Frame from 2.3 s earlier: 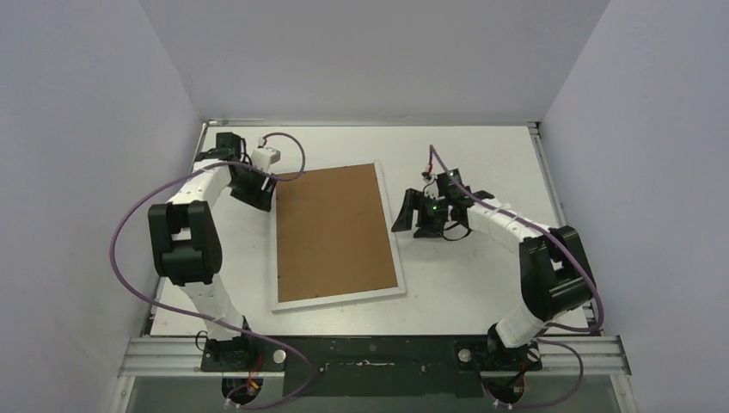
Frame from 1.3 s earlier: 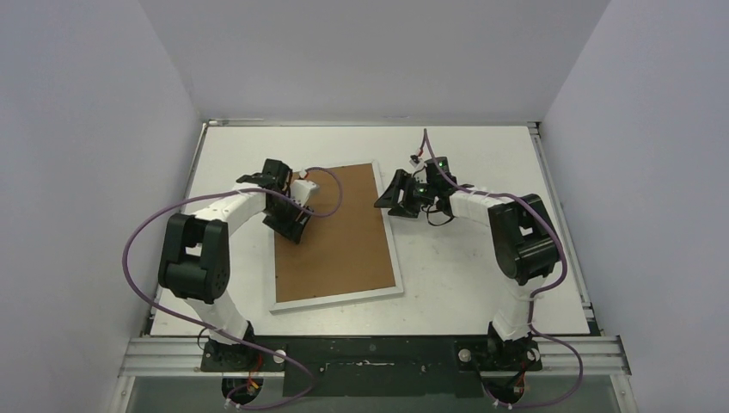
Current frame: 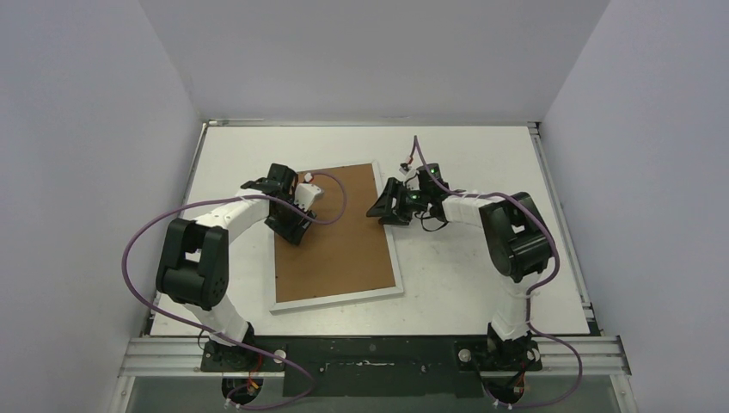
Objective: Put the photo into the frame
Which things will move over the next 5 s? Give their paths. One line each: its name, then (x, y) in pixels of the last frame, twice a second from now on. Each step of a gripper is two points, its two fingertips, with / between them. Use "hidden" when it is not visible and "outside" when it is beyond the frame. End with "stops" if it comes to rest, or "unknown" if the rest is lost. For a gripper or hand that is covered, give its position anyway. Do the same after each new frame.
white picture frame with brown backing: (333, 233) (333, 233) (333, 233) (333, 232) (336, 222) (340, 212) (342, 208) (342, 208) (342, 208) (338, 206) (334, 194)
robot's left gripper: (284, 232)/(297, 242) (283, 229)/(298, 240) (247, 204)/(277, 214) (262, 249)/(279, 249) (272, 247)/(280, 246) (282, 235)/(289, 233) (284, 232)/(289, 230) (284, 230)/(288, 229) (286, 230)/(289, 229) (284, 227)/(286, 226) (286, 221)/(288, 220)
robot's right gripper: (368, 215)/(379, 221) (360, 215)/(373, 222) (385, 218)/(408, 223) (375, 240)/(399, 244) (368, 228)/(390, 238) (342, 184)/(347, 193) (375, 168)/(398, 174) (382, 213)/(410, 212) (379, 219)/(407, 218) (380, 205)/(402, 218) (357, 172)/(361, 186)

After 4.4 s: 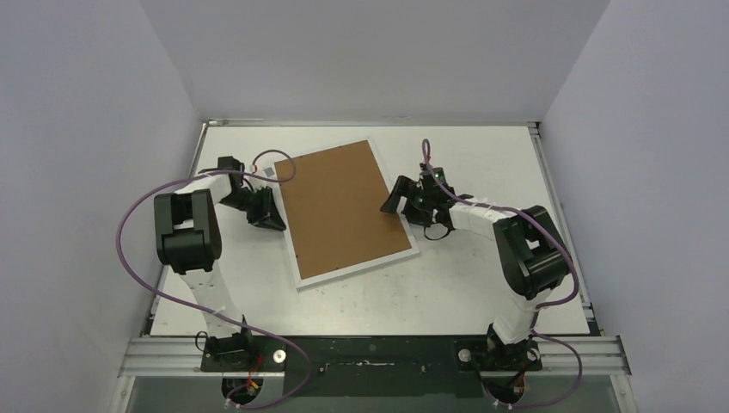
white picture frame with brown backing: (339, 208) (332, 194) (351, 196) (351, 196) (349, 196) (342, 198) (338, 193) (338, 183) (340, 173) (347, 169) (359, 169)
robot's left gripper: (285, 228)/(287, 227) (279, 222)/(281, 221) (298, 221)/(299, 221) (280, 219)/(295, 211) (296, 220)/(313, 205) (290, 216)/(306, 205) (283, 202)/(299, 195) (283, 172)/(299, 167) (284, 156)/(299, 151) (300, 130)/(314, 129) (329, 118)/(341, 120)
robot's right gripper: (379, 209)/(403, 218) (374, 168)/(383, 185) (348, 186)/(362, 196) (393, 184)/(419, 188) (387, 191)/(411, 197) (383, 200)/(406, 207) (375, 203)/(396, 212) (375, 203)/(393, 214) (372, 204)/(387, 216) (370, 205)/(383, 218) (371, 212)/(382, 227)

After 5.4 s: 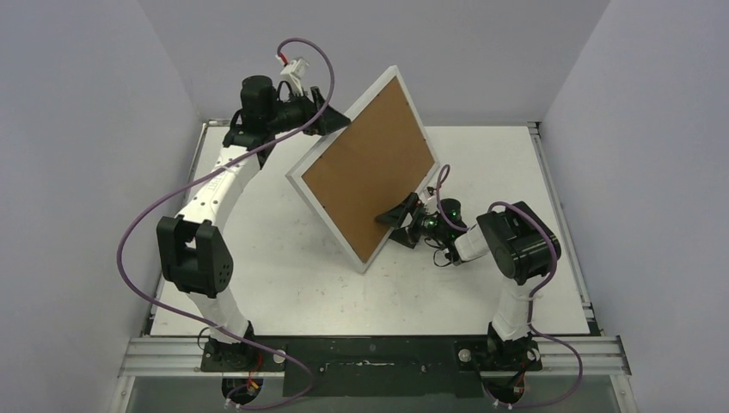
white picture frame with brown backing: (370, 169) (379, 165) (357, 176) (357, 176) (357, 176) (355, 180) (343, 203) (344, 204) (344, 200) (342, 185) (345, 165)
robot's left gripper: (341, 122)/(352, 123) (371, 129)/(380, 132) (379, 189)/(387, 184) (296, 152)/(314, 147) (279, 196)/(301, 190) (284, 197)/(303, 191) (273, 197)/(291, 192) (273, 195)/(288, 190) (275, 197)/(284, 194) (275, 156)/(284, 155) (284, 125)/(294, 124)
robot's right gripper: (376, 219)/(386, 234) (375, 218)/(384, 233) (372, 209)/(381, 220) (391, 205)/(410, 216) (427, 159)/(450, 168) (408, 164)/(429, 171) (398, 220)/(421, 226) (398, 201)/(421, 208) (396, 201)/(419, 208) (396, 196)/(416, 206) (398, 190)/(412, 204)

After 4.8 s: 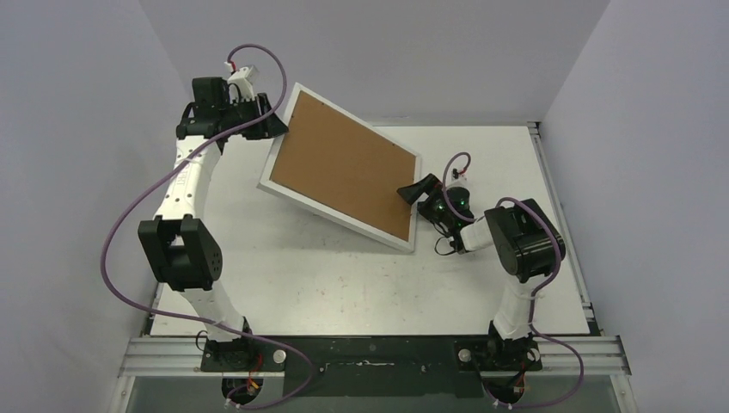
white picture frame with brown backing: (343, 168) (351, 155) (341, 156) (319, 167) (298, 179) (288, 184) (289, 184) (292, 186) (308, 196) (316, 200) (318, 201)
robot's left gripper: (281, 130)/(291, 130) (297, 108)/(305, 108) (364, 124)/(368, 125) (356, 153)/(361, 151) (254, 127)/(285, 142) (207, 125)/(229, 127) (204, 151)/(213, 151) (214, 160)/(222, 161) (233, 178)/(241, 178) (237, 178)/(245, 179) (242, 177)/(250, 178)
robot's right gripper: (397, 191)/(412, 204) (397, 190)/(411, 204) (384, 194)/(394, 207) (379, 207)/(393, 219) (394, 199)/(415, 209) (393, 200)/(418, 210) (376, 207)/(403, 215) (371, 210)/(395, 218) (378, 202)/(385, 205) (395, 213)/(405, 218) (389, 218)/(391, 220)

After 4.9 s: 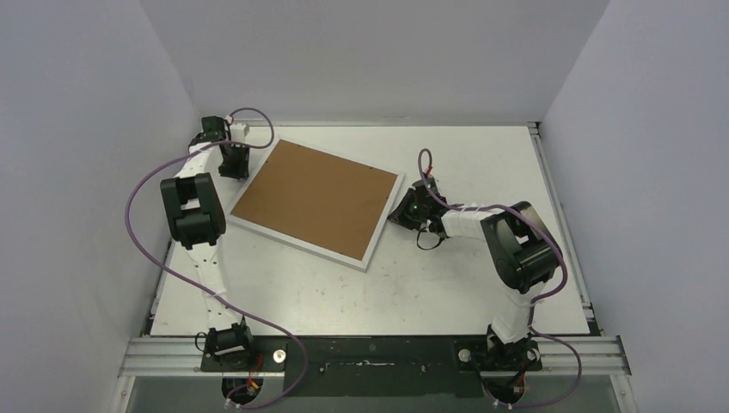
robot's left gripper: (241, 177)/(249, 178) (246, 175)/(253, 175) (272, 172)/(279, 172) (232, 162)/(235, 162) (244, 174)/(248, 175) (281, 182)/(287, 182) (240, 168)/(260, 161) (230, 169)/(253, 164) (244, 177)/(262, 169) (251, 180)/(265, 171) (248, 170)/(263, 160)

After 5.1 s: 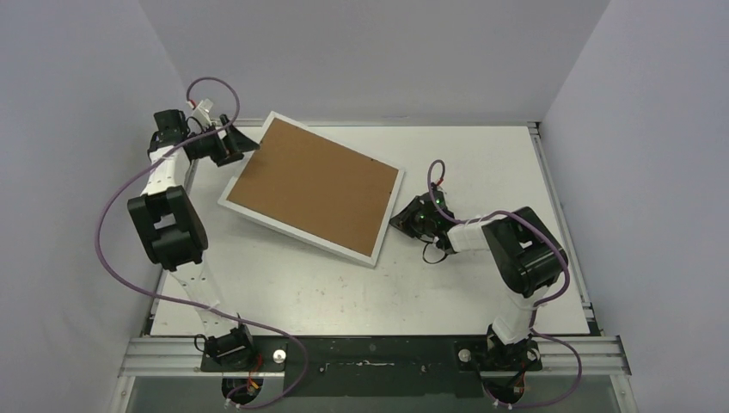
robot's left gripper: (248, 155)/(261, 145) (302, 142)/(296, 129) (271, 128)/(267, 120) (347, 77)/(334, 120) (288, 19)/(323, 44) (205, 124)/(235, 122) (227, 155)/(252, 150) (237, 166)/(260, 160) (249, 167)/(270, 161) (257, 175)/(275, 169) (256, 179)/(273, 171)

